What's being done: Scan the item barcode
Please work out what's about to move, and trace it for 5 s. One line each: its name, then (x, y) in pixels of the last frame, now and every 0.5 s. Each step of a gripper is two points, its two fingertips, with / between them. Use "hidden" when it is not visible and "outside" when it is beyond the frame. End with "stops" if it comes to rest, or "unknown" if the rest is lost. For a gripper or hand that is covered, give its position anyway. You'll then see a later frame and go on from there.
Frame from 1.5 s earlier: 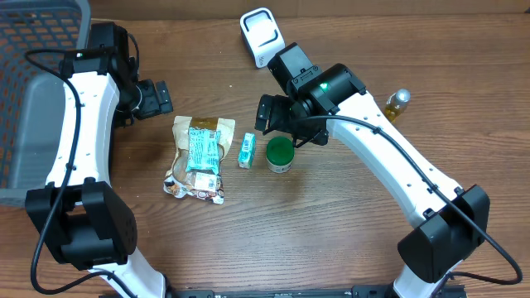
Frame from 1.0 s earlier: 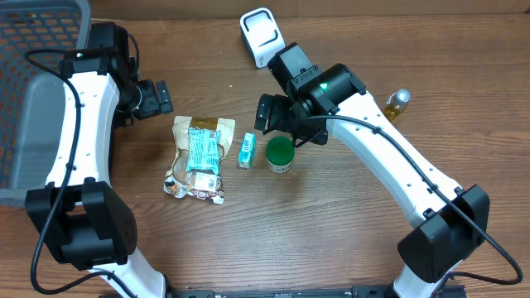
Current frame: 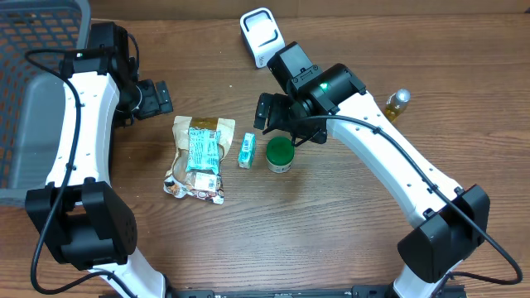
robot's right gripper: (261, 123)/(302, 132) (262, 125)/(304, 134) (262, 131)/(302, 139) (262, 147)/(301, 152) (262, 145)/(301, 150) (263, 143)/(302, 148) (263, 150)/(301, 155) (270, 149)/(307, 153) (278, 149)/(315, 152) stops

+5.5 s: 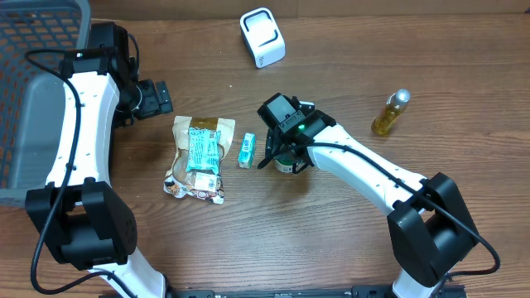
white jar with green lid: (287, 155) (287, 155) (287, 155) (290, 157) (293, 159) stops
robot's right gripper: (277, 148)/(309, 151) (278, 148)/(304, 151) (280, 149)/(304, 151) (283, 151)/(306, 153) (289, 154)/(312, 156) (290, 154)/(312, 157) (286, 154)/(317, 158) (282, 152)/(321, 156) (277, 149)/(316, 152) stops

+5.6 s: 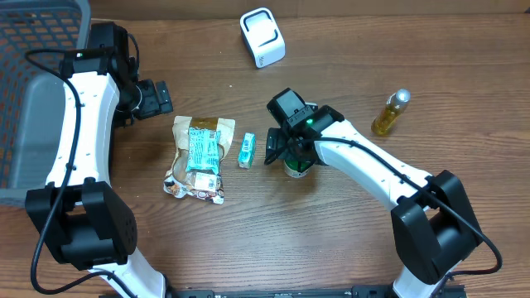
white jar with green lid: (296, 160) (296, 160) (294, 160) (295, 165) (295, 169) (296, 171) (298, 170) stops
robot's right gripper: (276, 151)/(314, 154) (275, 151)/(313, 155) (282, 155)/(310, 158) (288, 170)/(313, 173) (280, 169)/(317, 172) (284, 175)/(318, 179) (290, 174)/(313, 175) (288, 172)/(318, 171) (287, 171)/(318, 170) (291, 174)/(317, 173) (287, 171)/(319, 170)

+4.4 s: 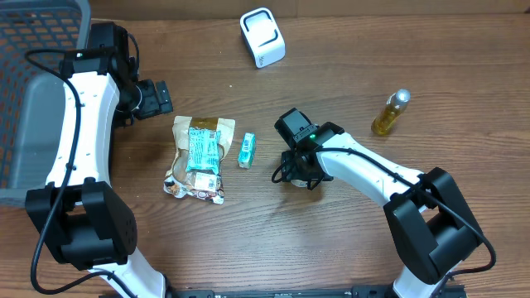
white jar with green lid: (301, 170) (301, 169) (301, 169) (301, 169) (301, 169) (302, 172) (303, 174) (285, 181) (278, 187) stops
robot's right gripper: (290, 174)/(316, 173) (287, 171)/(319, 170) (288, 171)/(318, 170) (288, 170)/(316, 169) (289, 170)/(316, 169) (291, 171)/(315, 170) (291, 170)/(314, 174) (272, 174)/(292, 183) (267, 179)/(286, 190) (267, 182)/(286, 194) (267, 182)/(286, 195)

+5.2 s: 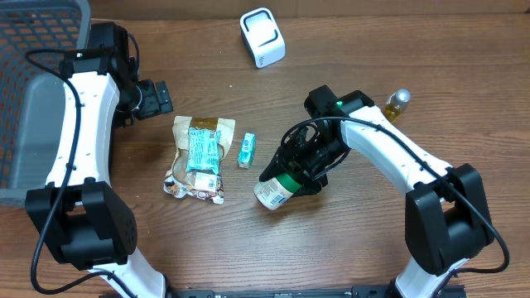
white jar with green lid: (276, 190) (275, 190) (275, 190) (275, 190) (275, 190) (275, 190) (280, 186) (290, 172) (300, 156) (309, 143) (309, 141)
robot's right gripper: (265, 182)/(284, 195) (265, 182)/(283, 196) (264, 182)/(283, 196) (265, 182)/(283, 197) (265, 182)/(283, 196) (264, 182)/(283, 196) (268, 179)/(288, 191) (281, 165)/(302, 173) (295, 148)/(317, 153) (302, 138)/(324, 142) (299, 139)/(322, 142)

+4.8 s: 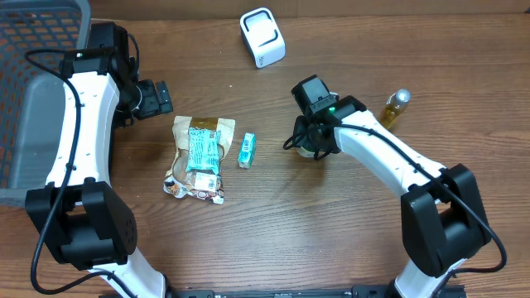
robot's right gripper: (301, 138)/(323, 142) (300, 139)/(322, 142) (300, 139)/(322, 142) (301, 143)/(324, 146) (301, 145)/(323, 148) (301, 146)/(323, 149) (297, 145)/(327, 149) (293, 145)/(331, 149) (293, 148)/(331, 148) (287, 133)/(326, 132) (285, 135)/(324, 135)

